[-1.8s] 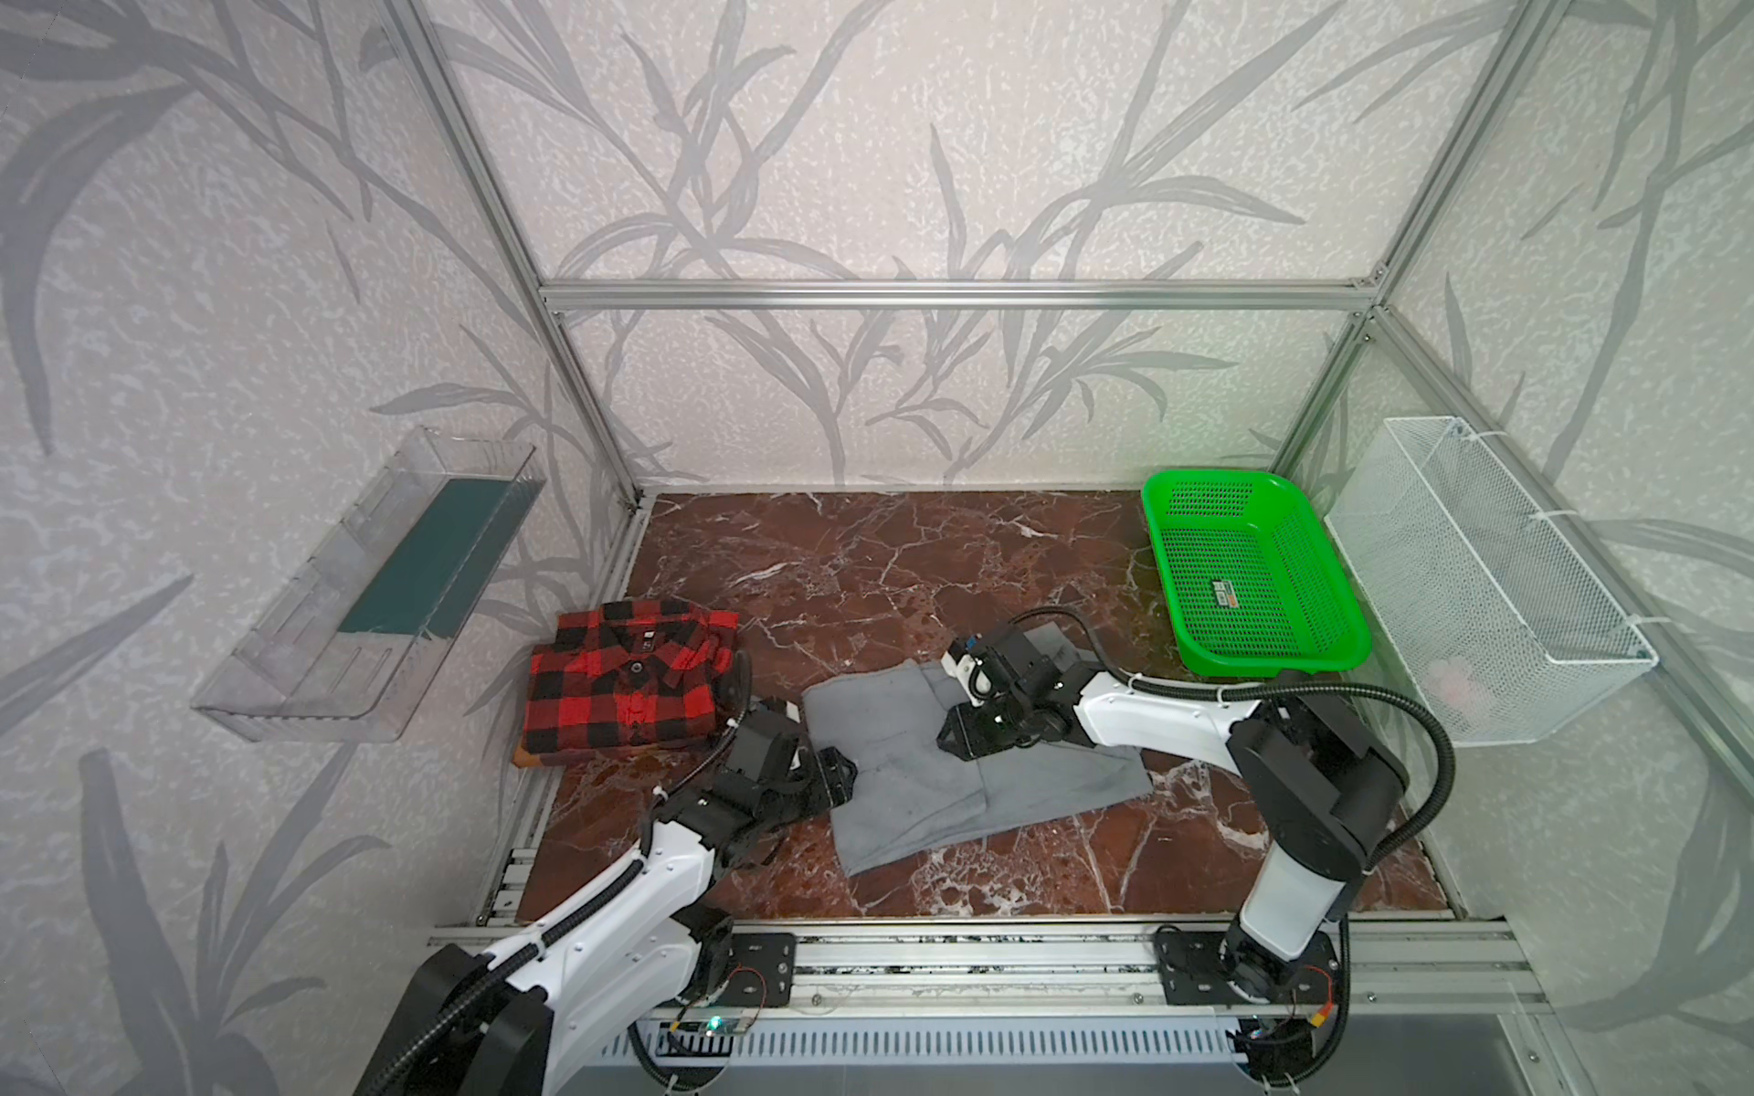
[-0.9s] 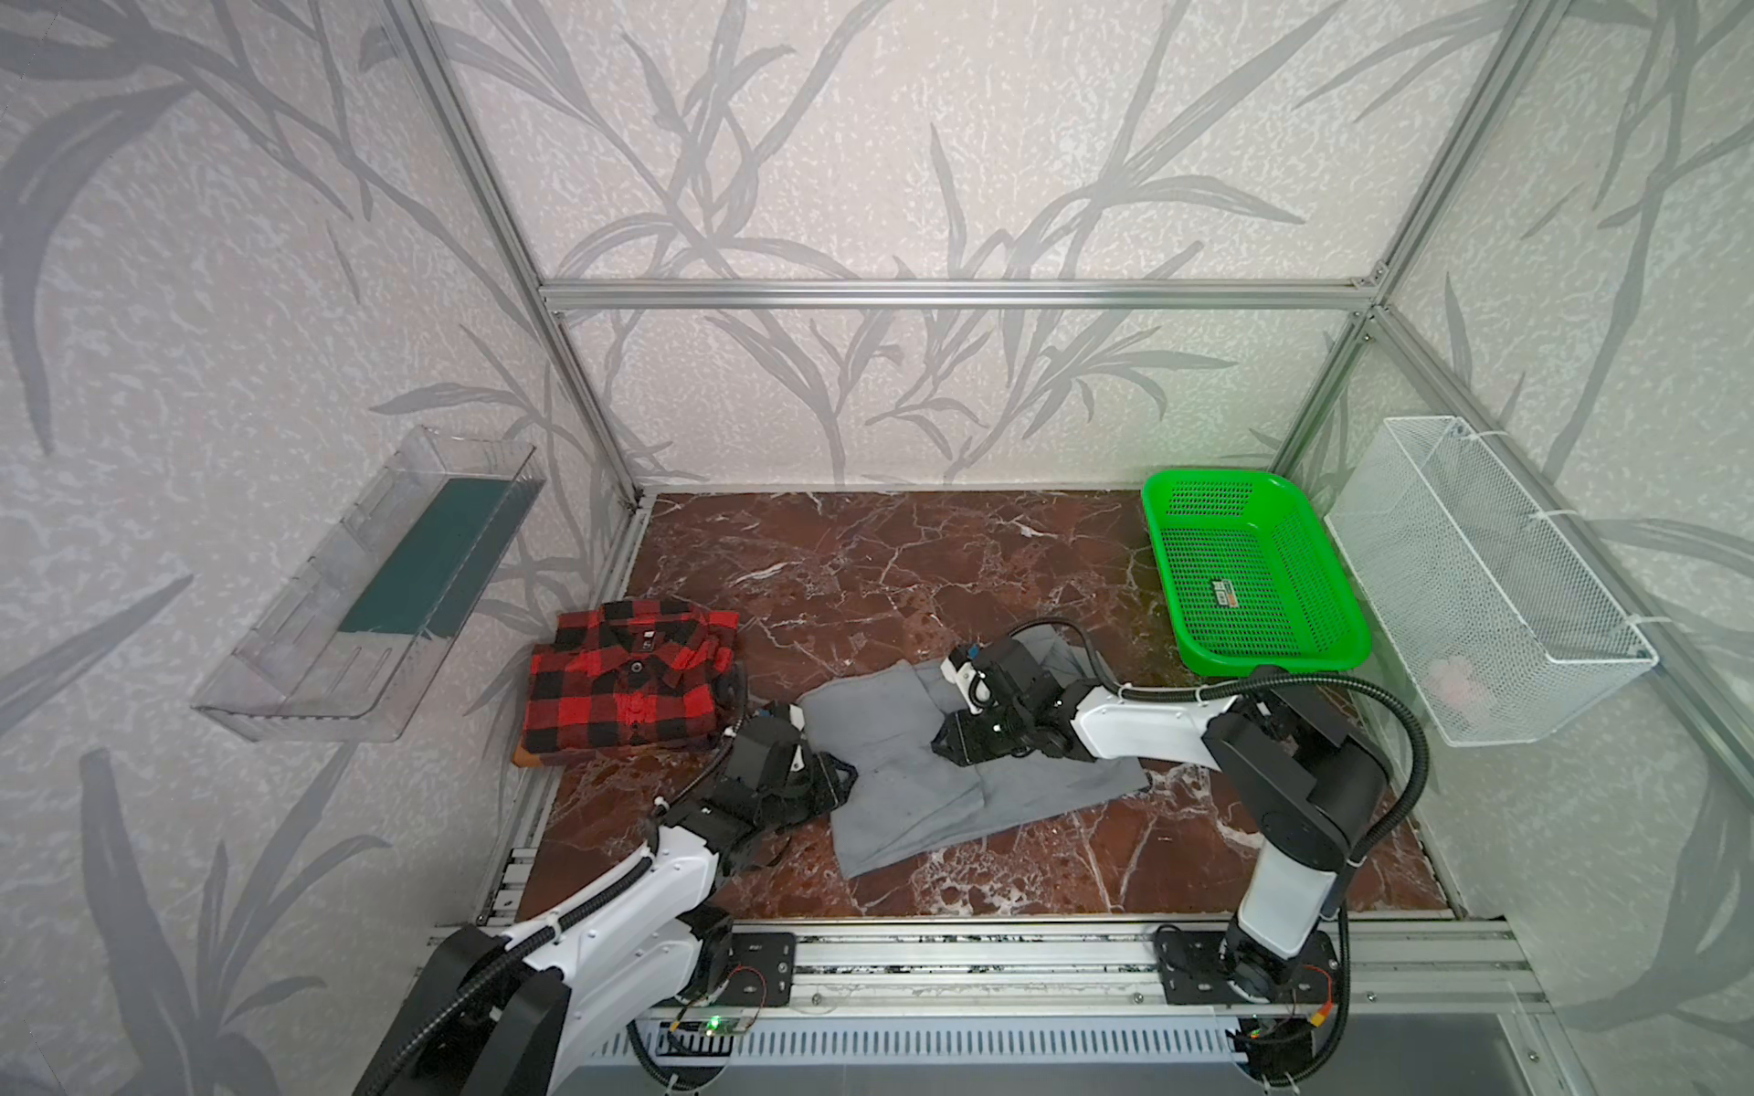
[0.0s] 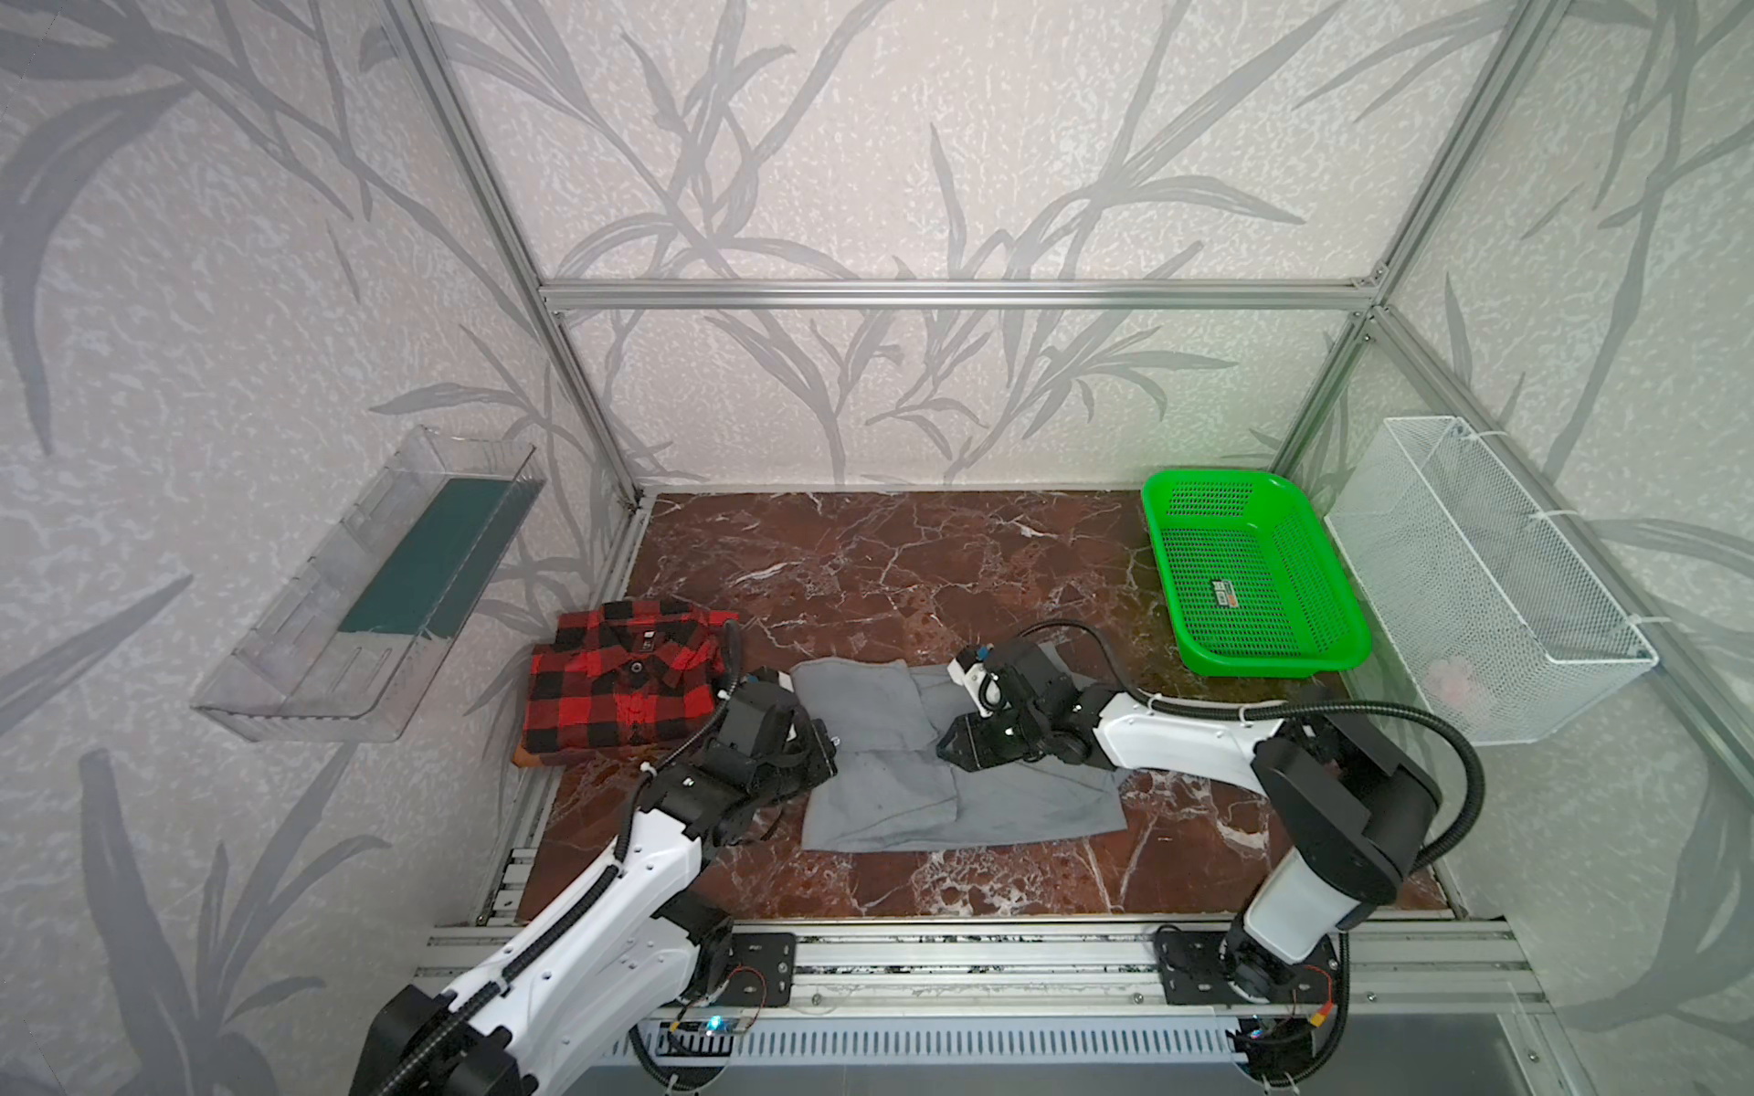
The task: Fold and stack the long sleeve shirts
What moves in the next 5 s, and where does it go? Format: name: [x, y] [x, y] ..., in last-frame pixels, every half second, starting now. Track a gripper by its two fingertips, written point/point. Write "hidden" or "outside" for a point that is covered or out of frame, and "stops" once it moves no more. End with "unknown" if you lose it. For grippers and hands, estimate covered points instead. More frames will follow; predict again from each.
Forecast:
gray long sleeve shirt: [954, 753] [937, 751] [910, 753] [920, 753] [933, 749] [953, 743] [976, 748] [1006, 762] [998, 756] [974, 751] [946, 749]
robot's left gripper: [833, 747]/[833, 747] [810, 731]/[810, 731] [797, 704]/[797, 704] [816, 701]/[816, 701] [846, 695]/[847, 695] [901, 694]/[901, 694] [948, 709]/[948, 709] [993, 728]/[993, 728] [990, 728]/[990, 729] [931, 700]/[931, 700] [927, 706]/[927, 706]
robot's right gripper: [940, 750]/[954, 747] [1007, 718]/[1022, 718] [1028, 742]/[1043, 744] [1035, 745]/[1048, 747] [1042, 744]/[1055, 748] [1043, 742]/[1055, 746] [1048, 748]/[1060, 754] [1048, 757]/[1059, 763] [1045, 754]/[1057, 761] [1017, 741]/[1027, 747] [973, 732]/[982, 738]

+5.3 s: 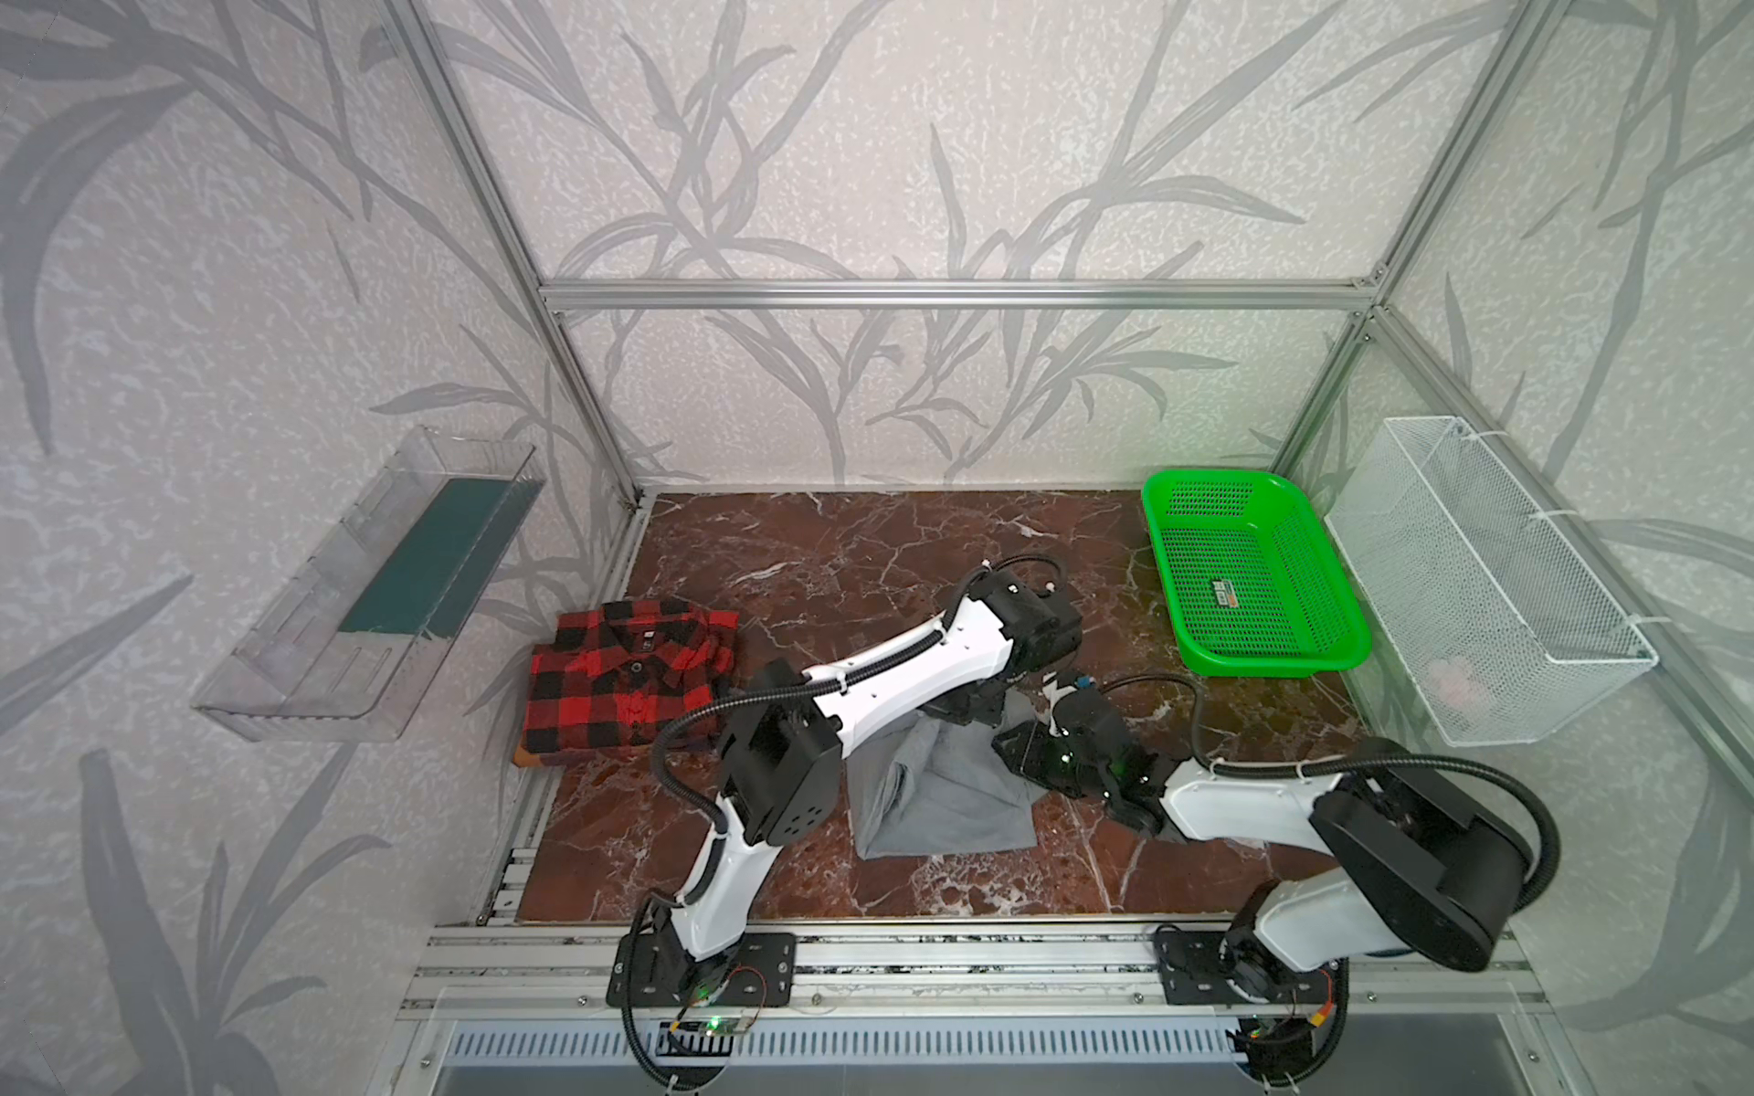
gray long sleeve shirt: [946, 751] [956, 753] [966, 758] [968, 762] [968, 762] [971, 761] [988, 758] stops
robot's left gripper: [934, 712]/[934, 713] [959, 722]/[960, 722] [978, 732]/[991, 735] [1001, 710]/[1021, 713] [932, 755]/[955, 758] [920, 754]/[942, 757] [928, 766]/[950, 769] [968, 784]/[990, 787] [1002, 806]/[1023, 808] [1024, 822]/[1046, 826] [1030, 817]/[1058, 822]
robot's right gripper: [999, 739]/[1010, 745] [1046, 752]/[1059, 759] [1041, 759]/[1053, 765] [1039, 756]/[1053, 763] [995, 707]/[1020, 716] [990, 710]/[995, 712] [1013, 692]/[1014, 692] [1040, 712]/[1057, 717] [1088, 765]/[1107, 773] [1056, 772]/[1071, 777] [1060, 725]/[1093, 736]

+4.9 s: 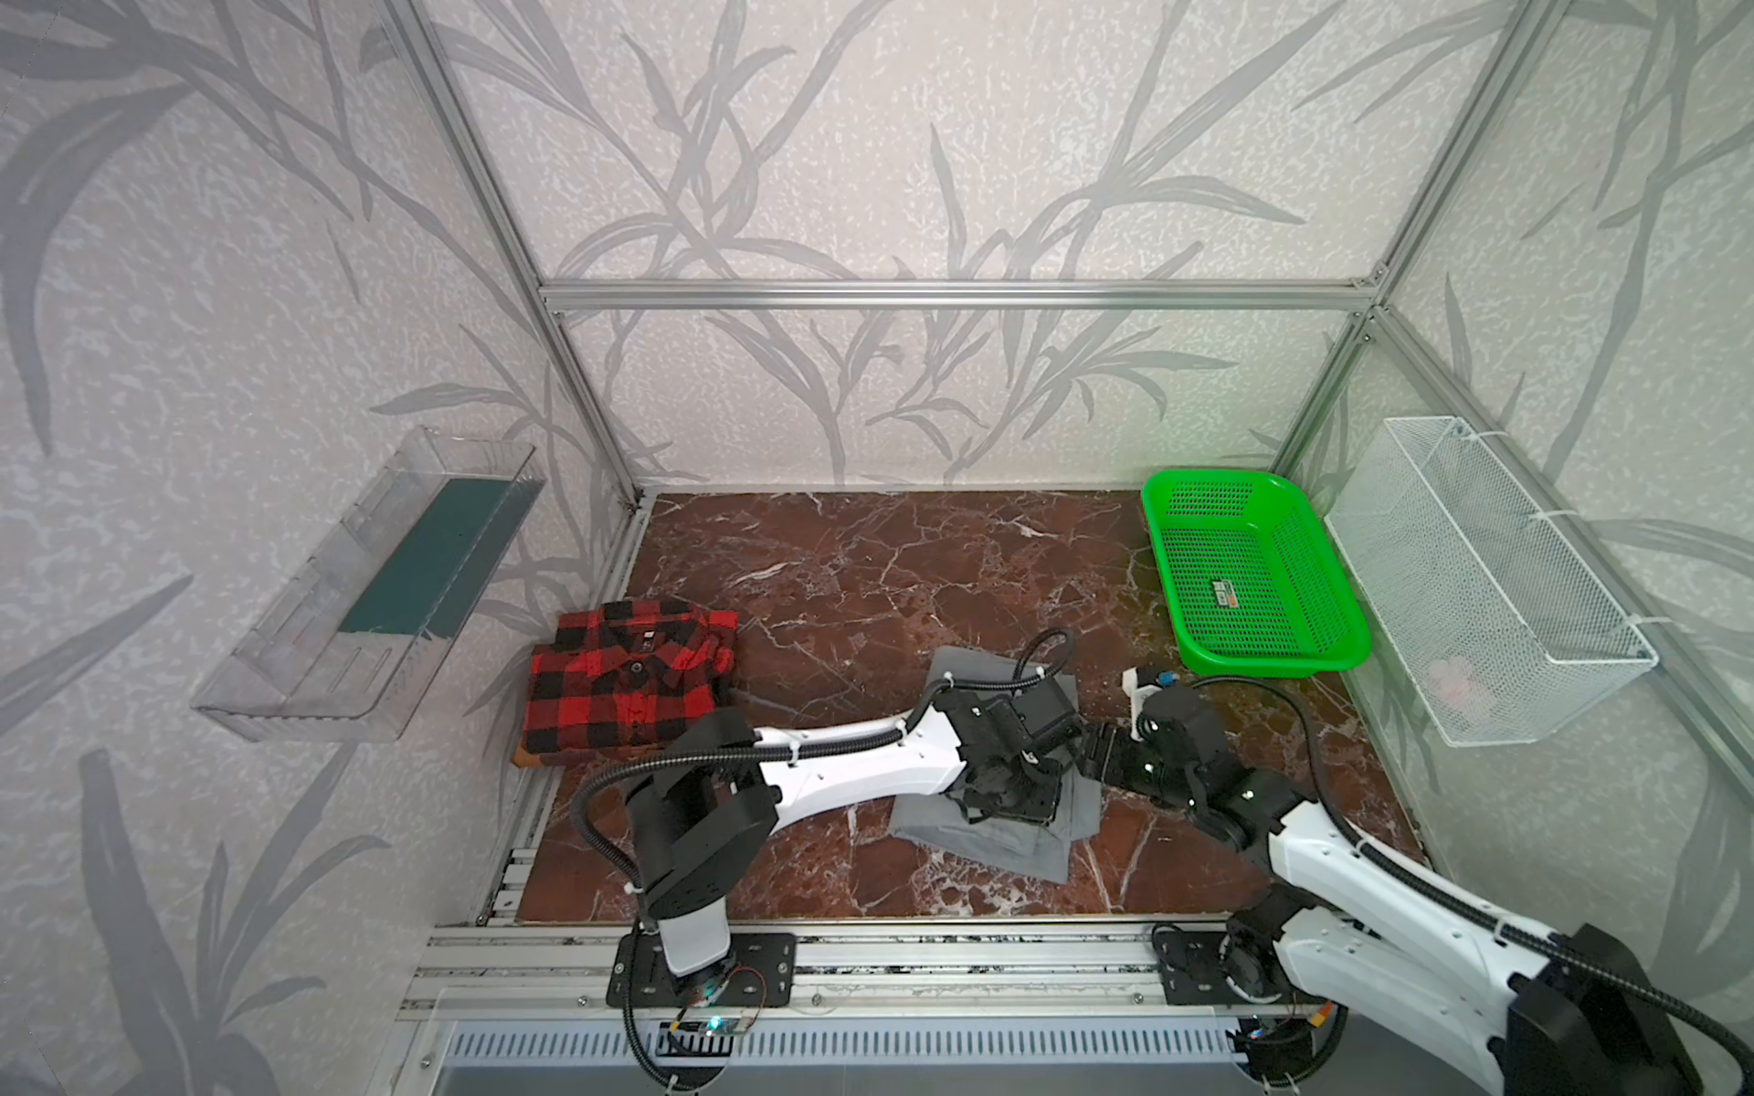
gray long sleeve shirt: [1000, 764] [1000, 764] [1025, 762] [1052, 795] [1025, 760] [997, 726] stops
robot's left gripper: [1027, 808]/[1053, 813] [1026, 834]/[1054, 841] [1037, 825]/[1062, 832] [1035, 794]/[1060, 799] [995, 800]/[1019, 802] [937, 706]/[958, 704] [959, 677]/[980, 675] [964, 741]/[983, 741] [961, 756]/[982, 757] [977, 752]/[999, 753] [985, 787]/[1006, 789]
robot's right gripper: [1067, 735]/[1100, 746] [1040, 716]/[1061, 724] [1060, 696]/[1060, 696] [1097, 745]/[1098, 745] [1111, 795]/[1112, 795] [1056, 714]/[1056, 715] [1039, 689]/[1059, 697] [1015, 665]/[1020, 667] [1023, 648]/[1054, 660] [1065, 747]/[1106, 772] [1040, 736]/[1071, 760]

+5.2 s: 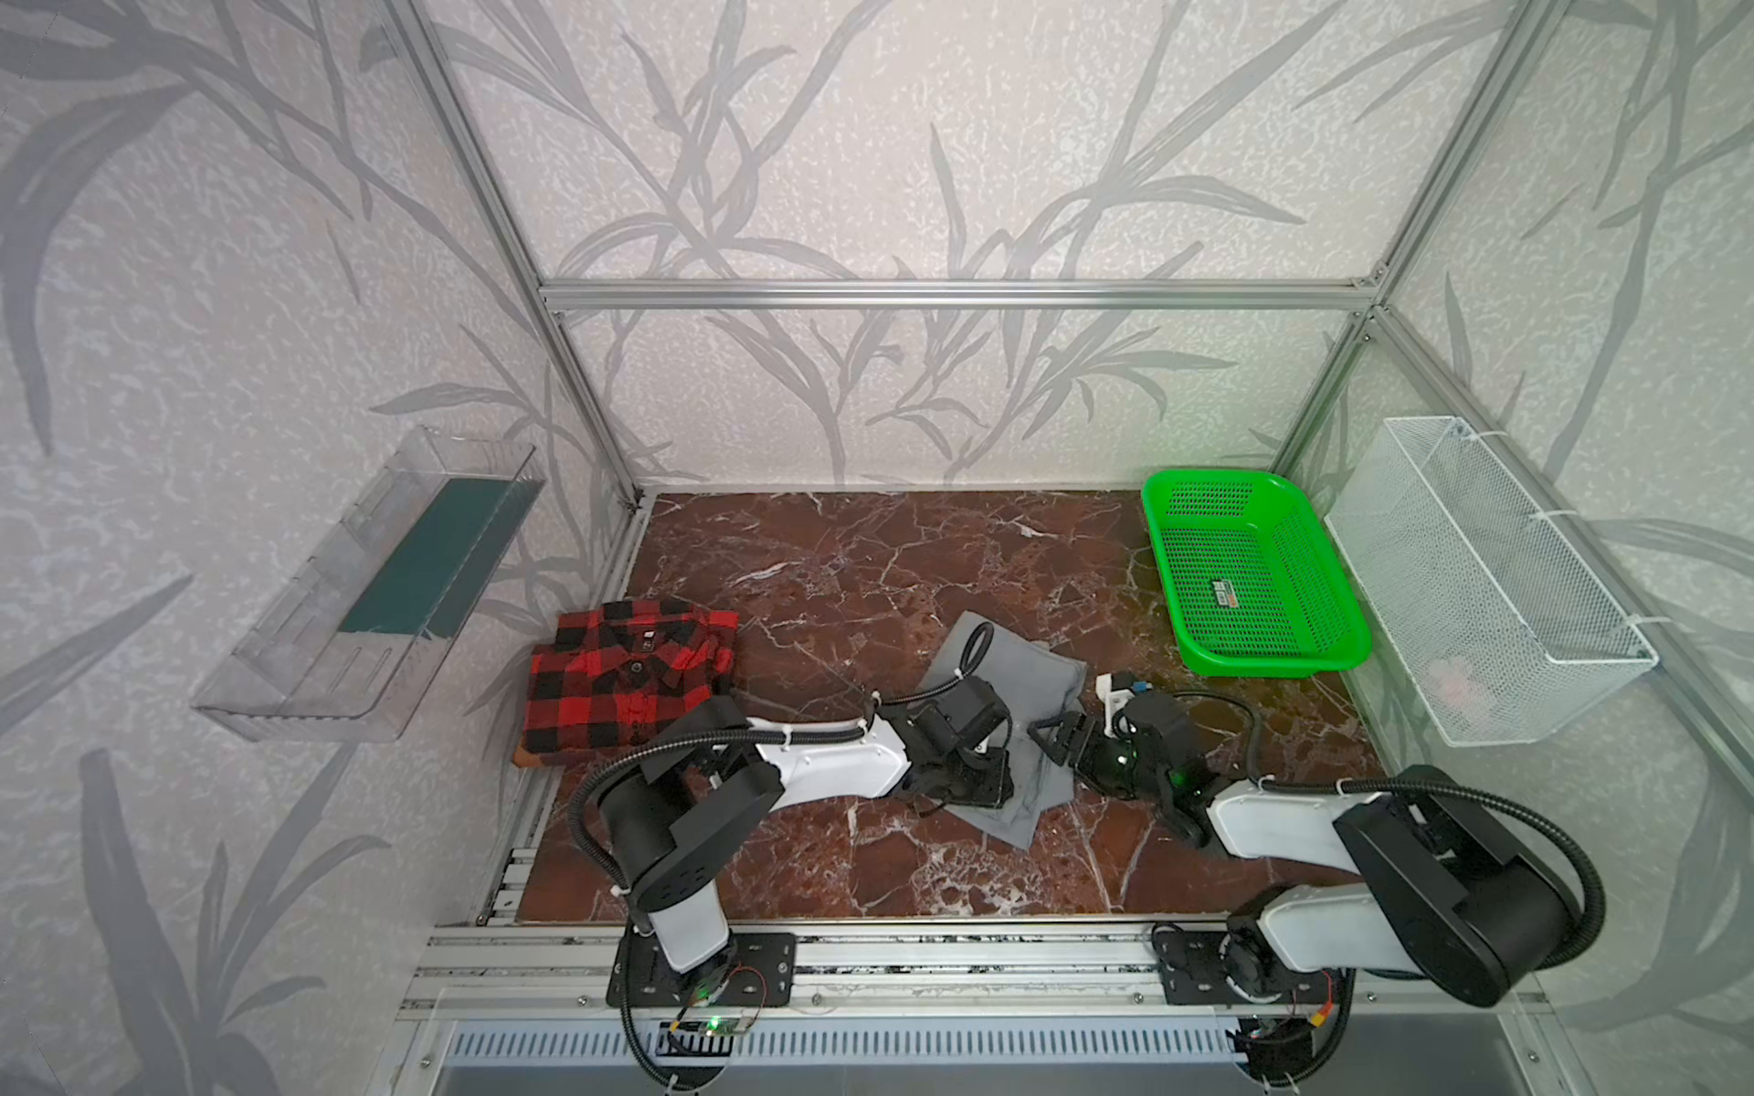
gray long sleeve shirt: [992, 729] [987, 734] [981, 737] [1058, 721] [1184, 732] [1044, 753] [1006, 775] [1006, 775] [976, 774] [911, 770] [883, 766]
robot's left gripper: [993, 792]/[1014, 794] [1008, 802]/[1029, 803] [1000, 805]/[1022, 807] [952, 692]/[976, 691] [884, 679]/[906, 673] [842, 730]/[863, 723] [821, 755]/[843, 747] [850, 780]/[870, 770] [891, 747]/[912, 738] [871, 654]/[894, 647] [835, 731]/[859, 724]
robot's right gripper: [1035, 731]/[1061, 752] [1030, 723]/[1052, 736] [1029, 720]/[1031, 721] [1077, 677]/[1079, 678] [1153, 652]/[1155, 651] [981, 746]/[986, 742] [886, 775]/[928, 751] [1073, 755]/[1105, 751] [1060, 826]/[1085, 823] [905, 878]/[930, 872] [947, 717]/[959, 716]

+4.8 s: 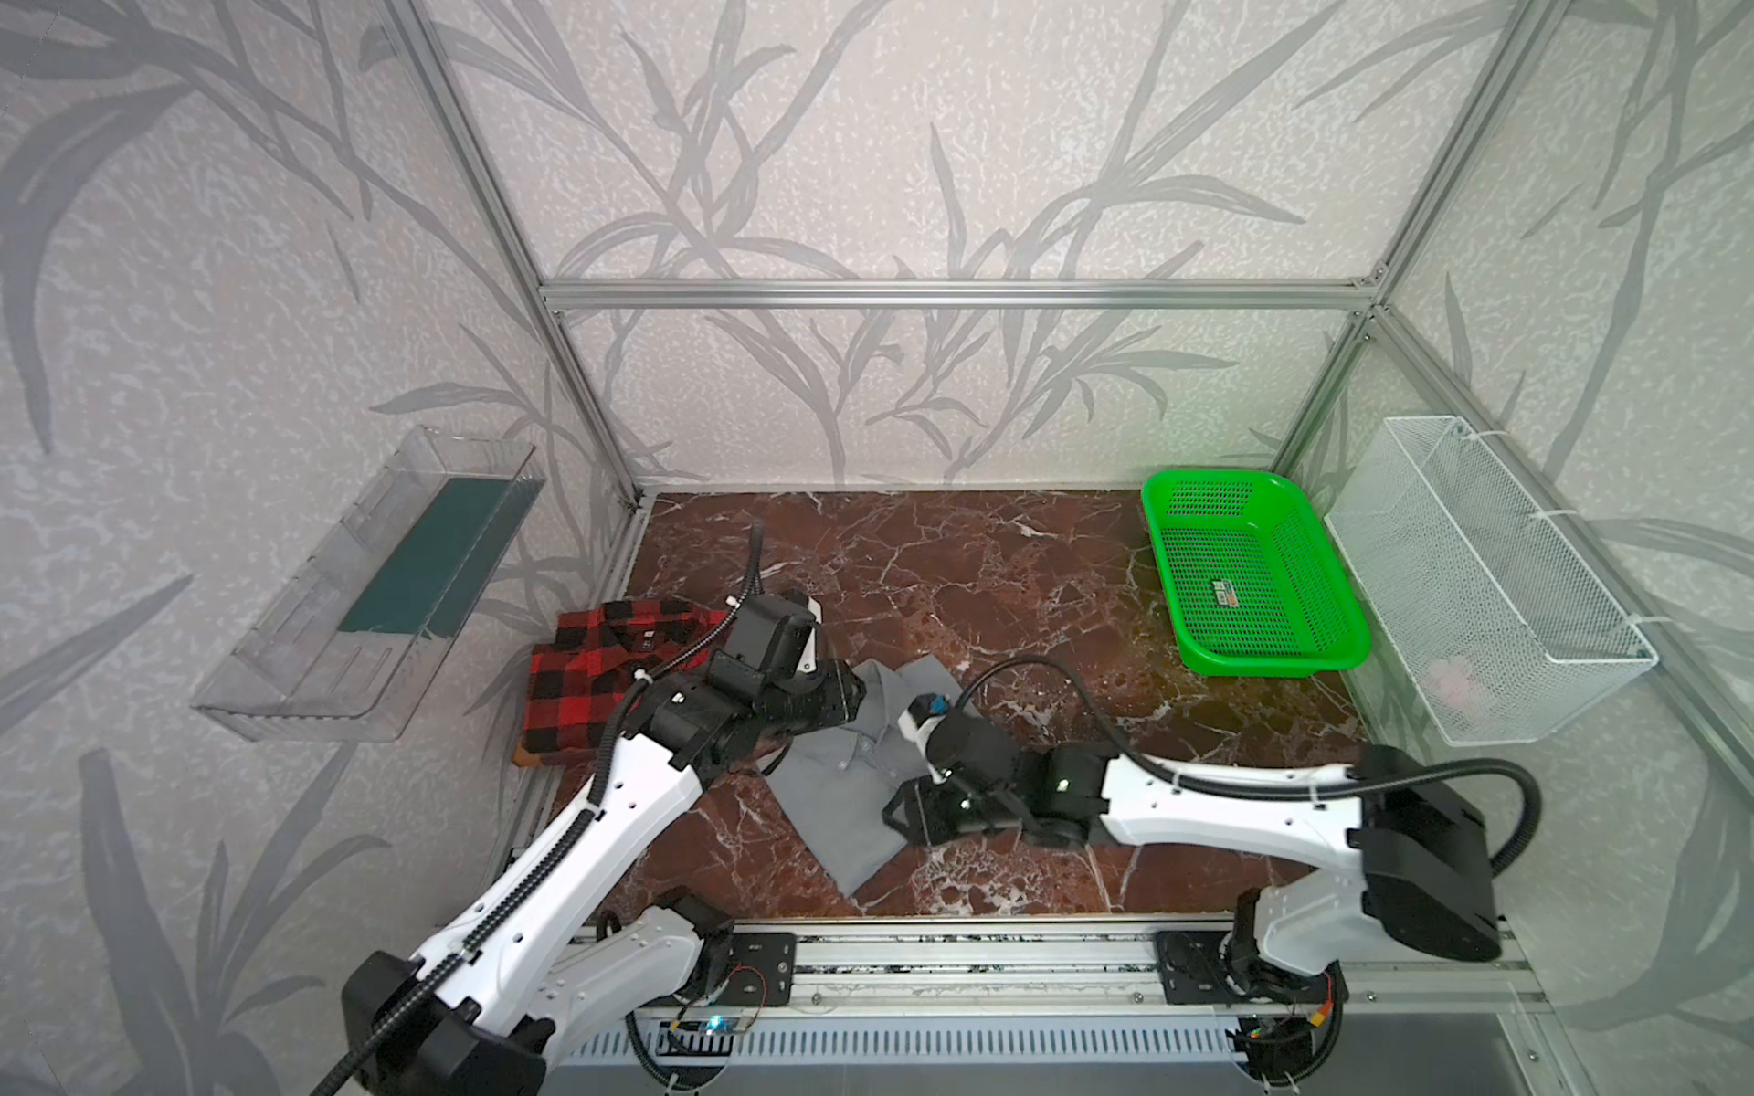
gray long sleeve shirt: [880, 767] [888, 764] [918, 767] [949, 781] [960, 786] [958, 786] [956, 786] [948, 789] [936, 772] [887, 699] [782, 635]
robot's left gripper: [842, 694]/[867, 688] [832, 754]/[856, 746] [837, 757]/[860, 748] [860, 756]/[885, 750] [845, 791]/[887, 778] [849, 812]/[890, 796] [870, 808]/[906, 794] [888, 808]/[895, 804] [882, 795]/[886, 794] [851, 706]/[855, 705] [704, 629]/[707, 626]
robot's right gripper: [880, 812]/[903, 806] [961, 757]/[970, 755] [1004, 780]/[1012, 781] [1002, 790]/[1043, 799] [1039, 784]/[1085, 790] [1023, 783]/[1067, 786] [1009, 770]/[1042, 773] [1001, 782]/[1012, 783] [998, 792]/[1004, 792] [956, 698]/[962, 699] [827, 625]/[832, 625]

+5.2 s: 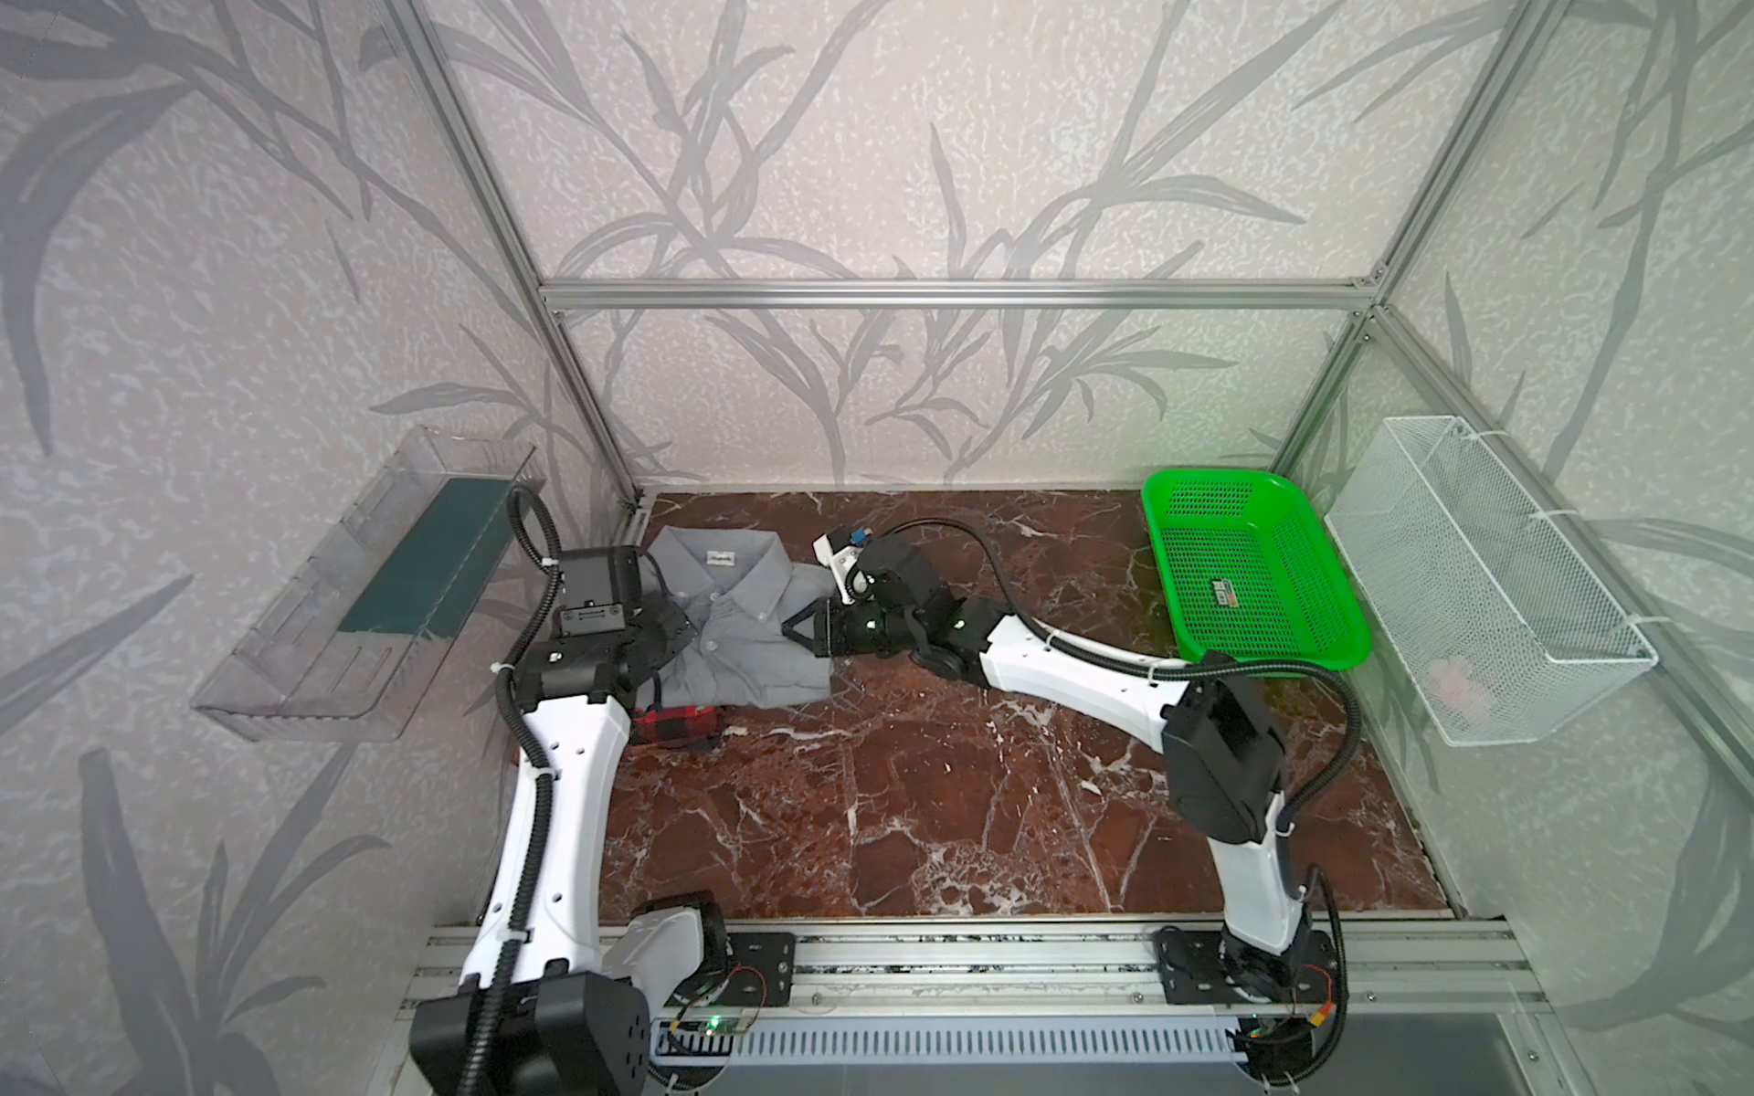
gray long sleeve shirt: [732, 622] [677, 641] [655, 647] [655, 658] [633, 666] [618, 671] stops
robot's left gripper: [657, 632]/[661, 629] [598, 651]/[602, 648] [582, 650]/[586, 647] [581, 642]/[611, 616] [601, 627]/[657, 585] [630, 600]/[695, 562] [649, 584]/[720, 551] [671, 583]/[741, 553] [690, 628]/[759, 608] [677, 642]/[742, 621] [657, 653]/[722, 629]
robot's right gripper: [784, 623]/[790, 623] [720, 642]/[725, 643] [694, 642]/[699, 643] [699, 647]/[704, 648] [681, 659]/[686, 660] [680, 659]/[685, 660] [691, 666]/[723, 669] [814, 576]/[857, 583] [1064, 560]/[1134, 554] [1167, 637]/[1239, 641] [1156, 614]/[1225, 614]

